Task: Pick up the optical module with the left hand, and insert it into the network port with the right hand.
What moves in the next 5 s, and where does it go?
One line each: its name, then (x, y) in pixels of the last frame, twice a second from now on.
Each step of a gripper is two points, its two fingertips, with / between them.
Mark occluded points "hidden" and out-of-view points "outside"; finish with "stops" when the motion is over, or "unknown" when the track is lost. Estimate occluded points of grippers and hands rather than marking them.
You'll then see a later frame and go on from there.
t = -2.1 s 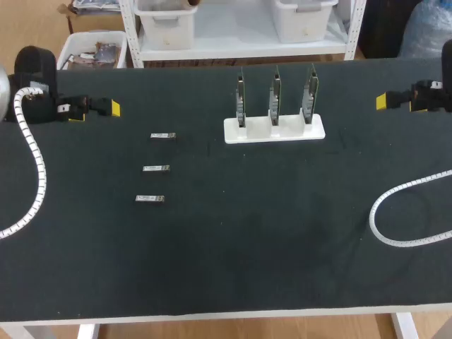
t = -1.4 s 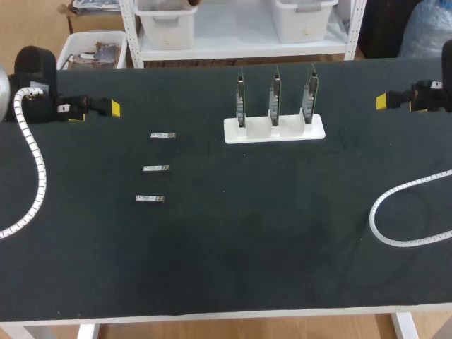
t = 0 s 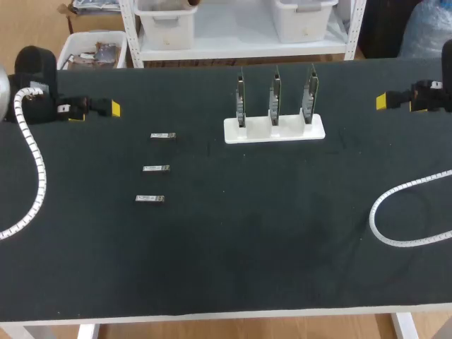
left gripper: (119, 110)/(85, 116) (114, 115)/(85, 98) (119, 114)/(102, 83) (134, 125)/(134, 88) (143, 129)/(149, 97) (149, 138)/(153, 110) (154, 146)/(157, 118) (154, 151)/(159, 122) stops

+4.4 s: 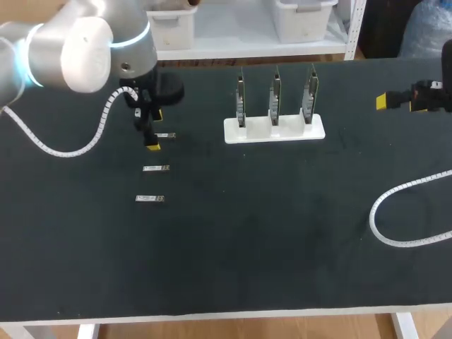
silver optical module: (163, 136) (163, 136) (163, 136) (163, 136) (162, 135) (162, 113) (160, 82) (157, 55) (159, 43) (176, 41) (198, 43)
left gripper: (155, 149)/(158, 121) (155, 150)/(158, 123) (155, 150)/(157, 124) (154, 149)/(156, 126) (154, 142)/(155, 130) (155, 120)/(154, 113) (156, 91)/(154, 86) (155, 66)/(153, 62) (158, 56)/(156, 52) (177, 55)/(174, 51) (199, 58)/(196, 52)

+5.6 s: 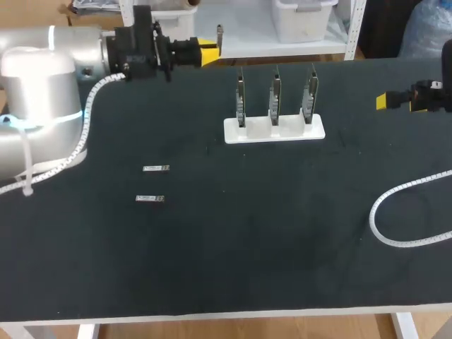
silver optical module: (220, 40) (230, 35) (234, 35) (240, 37) (237, 37) (241, 39) (244, 41) (245, 45) (243, 50) stops
left gripper: (219, 54)/(215, 47) (230, 48)/(227, 42) (234, 48)/(232, 42) (239, 50)/(237, 44) (237, 49)/(234, 43) (240, 52)/(237, 45) (243, 54)/(240, 47) (244, 57)/(242, 51) (242, 62)/(240, 56) stops

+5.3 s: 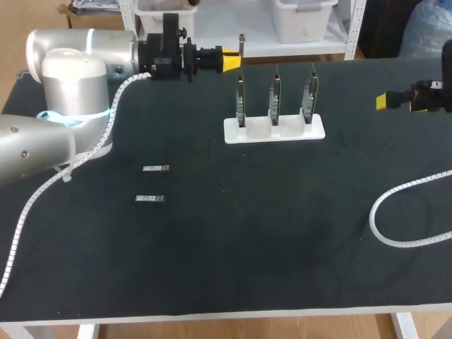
right gripper: (377, 103)/(410, 107) (370, 79)/(393, 84) (364, 54)/(376, 61) (338, 42)/(346, 45) (322, 37)/(328, 39) (321, 34)/(318, 36) (310, 40)/(304, 30) (294, 40)/(287, 24) (275, 40)/(269, 21) (258, 41)/(254, 19) (246, 44)/(244, 22)

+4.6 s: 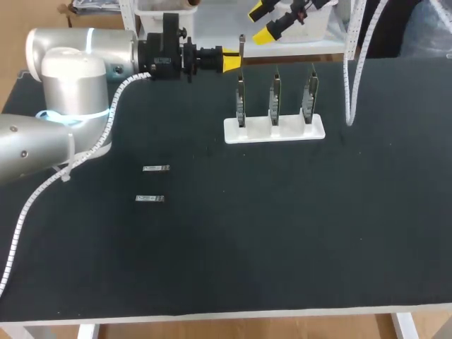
left gripper: (241, 61)/(239, 56) (241, 61)/(239, 56) (241, 61)/(239, 56) (241, 61)/(239, 56) (241, 61)/(239, 56) (241, 61)/(239, 56) (241, 65)/(238, 54) (241, 76)/(235, 51) (219, 87)/(214, 64) (220, 94)/(216, 71) (222, 95)/(217, 73)
right gripper: (255, 41)/(251, 18) (244, 45)/(242, 23) (242, 50)/(240, 26) (240, 52)/(237, 29) (239, 48)/(237, 32) (239, 44)/(237, 38) (239, 44)/(237, 38) (240, 45)/(238, 39) stops

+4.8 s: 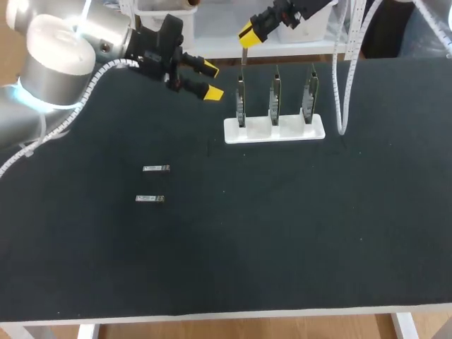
silver optical module: (245, 50) (245, 51) (244, 52) (238, 59) (237, 59) (240, 63) (241, 66) stops
right gripper: (242, 45)/(240, 39) (242, 45)/(240, 40) (241, 47)/(239, 42) (234, 54)/(232, 48) (233, 54)/(232, 49) (237, 59)/(235, 53) (239, 62)/(237, 56) (237, 62)/(235, 56) stops

